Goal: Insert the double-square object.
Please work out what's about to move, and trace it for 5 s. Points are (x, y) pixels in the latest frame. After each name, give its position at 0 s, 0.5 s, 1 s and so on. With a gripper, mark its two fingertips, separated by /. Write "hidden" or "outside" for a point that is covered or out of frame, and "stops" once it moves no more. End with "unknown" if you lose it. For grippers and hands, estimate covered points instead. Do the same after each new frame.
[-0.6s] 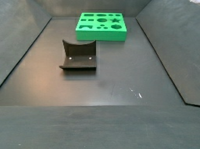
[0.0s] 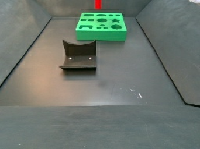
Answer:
red double-square peg: (98, 1) (96, 3) (94, 5) (90, 6) (89, 7) (88, 8) (88, 10) (86, 10) (86, 10) (86, 13) (86, 19)
robot gripper: outside outside (94, 2)/(92, 0) (90, 3)/(88, 1) (87, 4)/(86, 2) (85, 6)/(85, 4) (83, 8)/(84, 6) (81, 8)/(82, 6) (81, 8)/(82, 6) (81, 12)/(82, 9) (81, 18)/(82, 16)

